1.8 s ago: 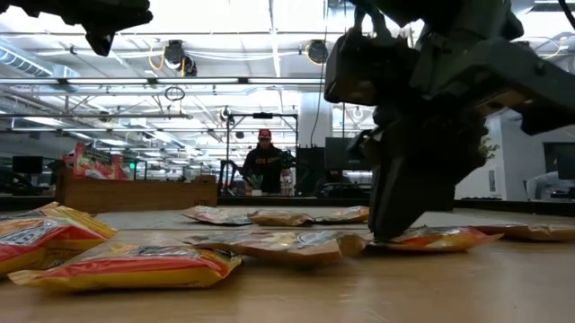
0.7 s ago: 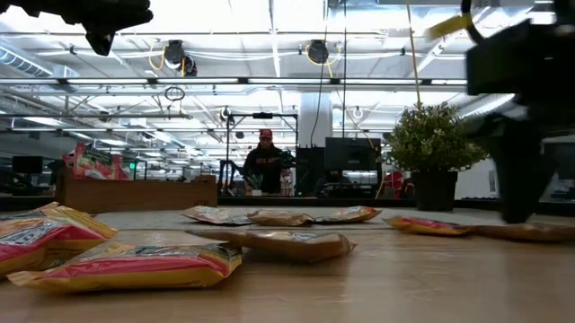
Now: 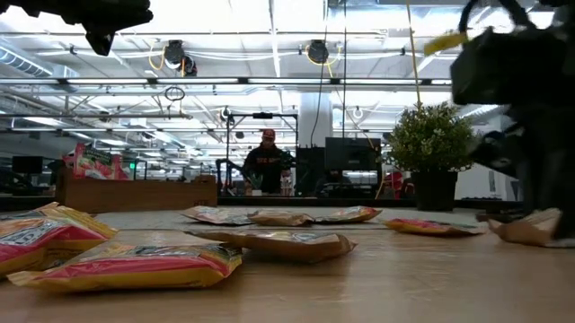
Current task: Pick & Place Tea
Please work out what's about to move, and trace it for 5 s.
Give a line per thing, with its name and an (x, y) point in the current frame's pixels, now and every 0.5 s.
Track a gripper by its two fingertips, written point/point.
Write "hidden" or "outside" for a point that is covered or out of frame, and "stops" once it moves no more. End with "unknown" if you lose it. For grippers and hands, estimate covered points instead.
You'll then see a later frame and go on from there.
brown tea packet: (534, 228) (367, 114) (277, 84) (242, 102) (238, 101) (236, 103) (237, 100) (239, 97) (237, 95) (228, 94) (193, 120)
robot's left gripper: (156, 14)/(153, 4) (156, 15)/(153, 4) (160, 7)/outside (183, 66)/(186, 59) (225, 98)/(231, 90) (226, 97)/(237, 83) (232, 93)/(239, 80) (236, 93)/(237, 92) (243, 75)/(243, 75) (244, 64)/(244, 64) (188, 93)/(188, 93)
robot's right gripper: (569, 254)/(565, 254) (349, 75)/(349, 75) (260, 110)/(260, 110) (237, 106)/(237, 106) (233, 105)/(233, 105) (233, 106)/(233, 106) (231, 105)/(231, 105) (232, 106)/(232, 106) (232, 105)/(232, 105) (222, 115)/(231, 105) (243, 126)/(255, 115)

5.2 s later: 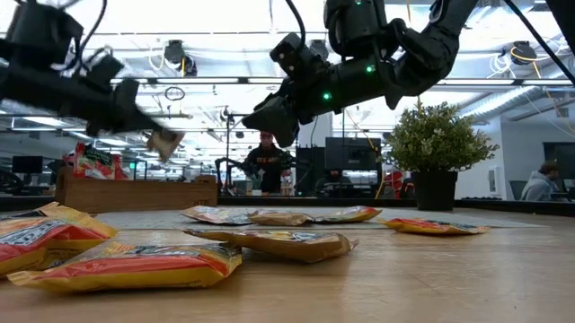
brown tea packet: (164, 144) (155, 159) hidden hidden hidden hidden hidden hidden hidden hidden hidden
robot's left gripper: (164, 127)/(164, 127) (154, 143)/(156, 143) (153, 136)/(162, 133) (180, 66)/(186, 59) (170, 112)/(175, 110) (158, 185)/(158, 185) (148, 204)/(148, 204) (158, 188)/(158, 188) (154, 188)/(155, 188) (157, 206)/(157, 206) (151, 192)/(151, 193)
robot's right gripper: (243, 122)/(253, 112) (243, 120)/(253, 110) (243, 120)/(253, 110) (210, 105)/(216, 101) (213, 83)/(216, 89) (219, 77)/(222, 84) stops

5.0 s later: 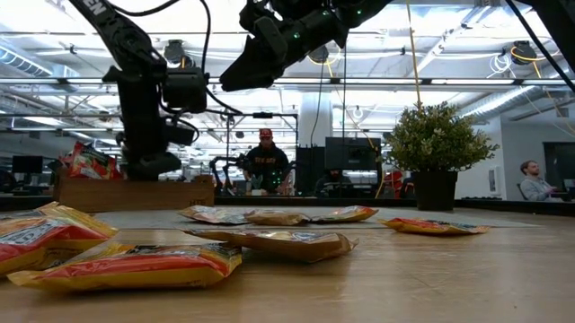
robot's left gripper: (152, 193)/(152, 193) (156, 183)/(156, 183) (145, 190)/(145, 190) (151, 194)/(152, 194) (142, 210)/(142, 210) (135, 198)/(135, 198) (140, 190)/(140, 190) (140, 189)/(140, 190) (139, 190)/(140, 193) (158, 178)/(160, 181) (147, 186)/(147, 186)

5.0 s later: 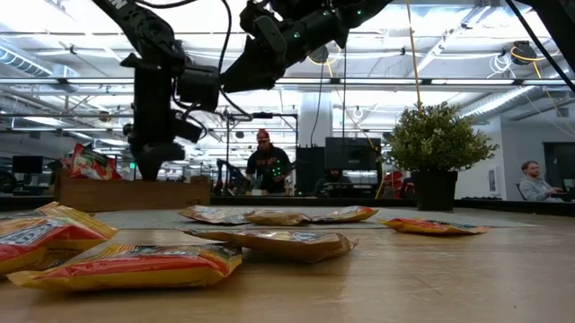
brown tea packet: (276, 218) (283, 218) (283, 218) (283, 218) (289, 218) (298, 219) stops
wooden box: (132, 194) (132, 194) (132, 194) (128, 193) (129, 193) (129, 193) (125, 193) (118, 193) stops
grey placemat: (288, 218) (295, 218) (295, 218) (295, 218) (299, 218) (306, 218) stops
robot's left gripper: (147, 186)/(147, 186) (137, 198)/(137, 198) (141, 195)/(141, 195) (139, 188)/(140, 188) (136, 183)/(136, 185) (133, 195)/(137, 198) (125, 197)/(126, 198) (126, 184)/(126, 185) (154, 146)/(155, 147) (188, 94)/(190, 92) (181, 110)/(185, 107)
robot's right gripper: (220, 79)/(222, 87) (220, 79)/(222, 87) (220, 79)/(222, 87) (220, 79)/(222, 87) (219, 78)/(222, 86) (219, 78)/(222, 86) (219, 78)/(222, 86) (219, 78)/(222, 86) (232, 75)/(232, 84) (297, 151)/(278, 149) (289, 183)/(281, 173)

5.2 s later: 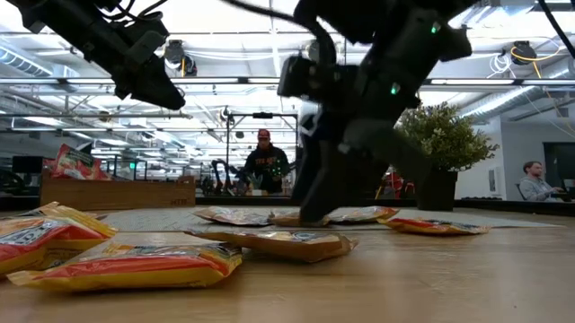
brown tea packet: (298, 219) (296, 215) (276, 148) (259, 125) (244, 118) (242, 113) (239, 108) (211, 119) (164, 136) (132, 167) (129, 177)
robot's left gripper: (183, 108)/(187, 104) (186, 104)/(190, 100) (187, 103)/(191, 98) (228, 92)/(231, 80) (234, 111)/(241, 96) (235, 109)/(240, 99) (236, 108)/(240, 97) (235, 105)/(235, 105) (170, 121)/(170, 121) (138, 153)/(138, 153) (135, 165)/(135, 165)
robot's right gripper: (301, 219)/(293, 205) (318, 232)/(314, 225) (300, 188)/(300, 188) (253, 125)/(253, 125) (242, 117)/(242, 116) (242, 115)/(242, 115) (242, 111)/(242, 111) (230, 122)/(231, 116) (249, 144)/(254, 131) (248, 148)/(252, 136) (248, 148)/(252, 136)

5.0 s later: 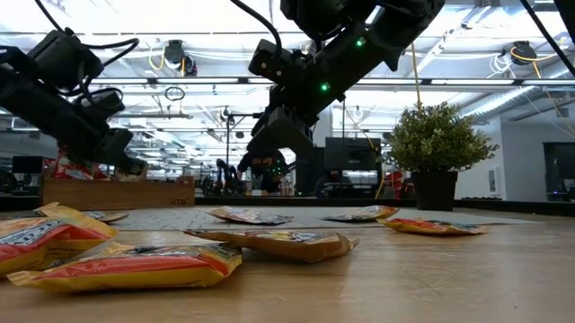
wooden box: (118, 193) (118, 193) (118, 193) (118, 193) (118, 193) (115, 193) (106, 193) (96, 193) (88, 193) (99, 194) (112, 195)
grey placemat: (308, 216) (308, 216) (308, 216) (308, 216) (308, 216) (308, 216) (308, 216) (308, 216) (308, 216) (317, 216) (331, 216)
robot's left gripper: (135, 165)/(135, 165) (129, 165)/(138, 166) (142, 132)/(152, 129) (144, 152)/(145, 152) (130, 180)/(130, 181) (131, 193)/(131, 193) (116, 202)/(116, 202) (107, 201)/(107, 201) (91, 195)/(91, 195) (108, 200)/(108, 200) (122, 199)/(123, 200)
robot's right gripper: (248, 148)/(252, 136) (248, 149)/(252, 136) (262, 141)/(265, 130) (301, 101)/(304, 94) (326, 89)/(330, 84) (326, 89)/(329, 84) (324, 85)/(328, 80) (324, 83)/(327, 79) (322, 78)/(326, 74) stops

